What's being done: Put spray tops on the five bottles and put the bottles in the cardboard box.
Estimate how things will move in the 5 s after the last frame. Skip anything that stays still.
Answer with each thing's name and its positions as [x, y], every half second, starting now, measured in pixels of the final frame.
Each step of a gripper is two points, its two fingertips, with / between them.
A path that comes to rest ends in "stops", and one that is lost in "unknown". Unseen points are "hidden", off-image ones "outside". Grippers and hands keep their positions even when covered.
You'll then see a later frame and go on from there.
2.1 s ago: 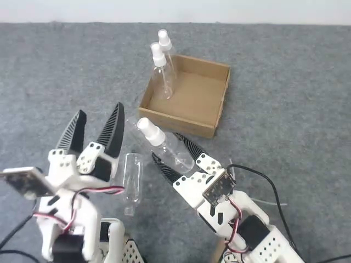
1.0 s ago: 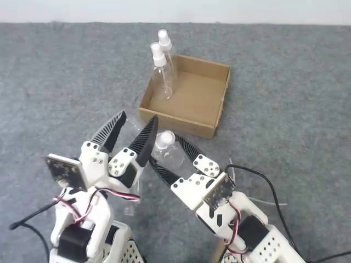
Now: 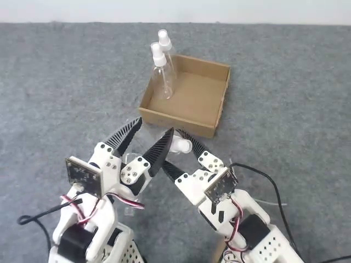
clear bottle with white spray top: [171, 144] [174, 145] [174, 139] [180, 136] [186, 136] [195, 132] [190, 118] [175, 101] [162, 91] [157, 87] [157, 90]
left gripper: [141, 117]/[173, 128] [148, 121]/[179, 135] [124, 117]/[156, 123] [64, 113]/[98, 105] [59, 123]/[86, 111] stops
right gripper: [155, 151]/[177, 129] [156, 149]/[178, 128] [160, 144]/[182, 125] [166, 139]/[188, 121] [171, 140]/[193, 123] [178, 134]/[202, 118] [173, 119]/[198, 102] [159, 102]/[184, 86] [149, 91]/[173, 80] [143, 88]/[168, 81] [143, 92]/[168, 86]

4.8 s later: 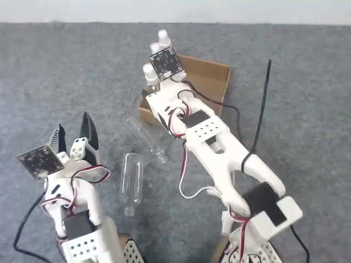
right gripper: [143, 91]/[168, 84] [143, 95]/[168, 89] [143, 95]/[168, 89] [144, 97]/[169, 91] [147, 103]/[173, 95] [150, 109]/[176, 99] [156, 116]/[182, 105] [162, 126]/[187, 114] [153, 139]/[178, 125] [145, 152]/[169, 136] [141, 159]/[162, 143]

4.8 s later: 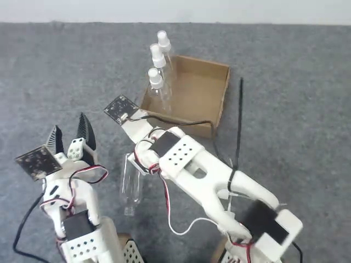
clear plastic bottle: hidden hidden hidden hidden hidden hidden [224, 110] [247, 125] [254, 135] [258, 135] hidden
right gripper: [140, 158]/[163, 142] [142, 159]/[160, 145] [145, 158]/[158, 147] [149, 148]/[163, 136] [167, 139]/[184, 130] [187, 130]/[208, 126] [210, 126]/[234, 126] [231, 138]/[254, 143] [237, 144]/[257, 153] [240, 140]/[257, 154] [244, 145]/[260, 158]

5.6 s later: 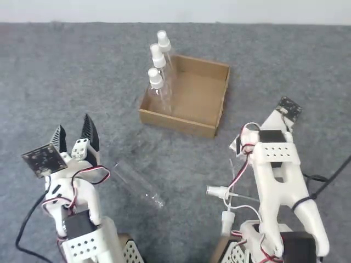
right gripper: [250, 151]/[264, 163] [248, 153]/[269, 158] [249, 158]/[271, 151] [253, 165]/[268, 146] [258, 169]/[264, 146] [262, 175]/[263, 151] [259, 176]/[263, 156] [255, 176]/[264, 161] [251, 172]/[267, 163] [250, 168]/[267, 161] [254, 169]/[270, 154]

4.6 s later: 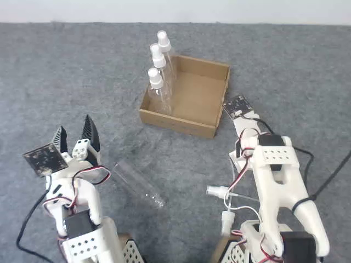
clear plastic bottle: hidden hidden hidden hidden hidden hidden hidden hidden [264, 151] [266, 146] [268, 141]
left gripper: [61, 125]/[88, 114] [61, 125]/[88, 114] [61, 125]/[88, 114] [61, 125]/[88, 114] [61, 125]/[88, 114] [61, 125]/[88, 114] [61, 125]/[88, 114] [61, 125]/[88, 114] [62, 125]/[89, 114] [67, 124]/[94, 114] [72, 122]/[99, 114]
right gripper: [251, 168]/[268, 161] [255, 169]/[271, 152] [261, 175]/[272, 153] [261, 177]/[270, 157] [261, 178]/[268, 160] [261, 178]/[268, 161] [259, 176]/[269, 161] [256, 161]/[271, 154] [254, 145]/[273, 145] [257, 133]/[276, 136] [259, 121]/[279, 127]

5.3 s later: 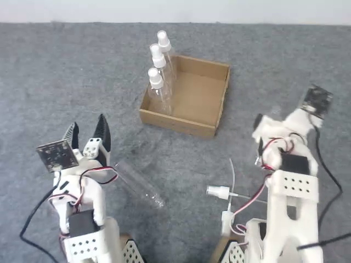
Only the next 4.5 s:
clear plastic bottle: [269, 138] [281, 139] [282, 138] [282, 138] [282, 138] [285, 138] stops
white spray top with tube: [235, 195] [235, 195] [235, 195] [235, 195] [235, 195] [235, 195] [233, 190] [230, 184] [221, 182] [211, 181]
left gripper: [75, 122]/[102, 113] [130, 135]/[157, 142] [178, 158]/[201, 181] [188, 167]/[207, 191] [197, 176]/[212, 200] [207, 181]/[218, 204] [211, 184]/[218, 202] [210, 185]/[215, 198] [202, 183]/[207, 195] [193, 180]/[197, 192]
right gripper: [260, 115]/[281, 122] [280, 113]/[298, 126] [284, 112]/[301, 125] [284, 112]/[301, 125] [284, 112]/[301, 125] [287, 112]/[303, 127] stops

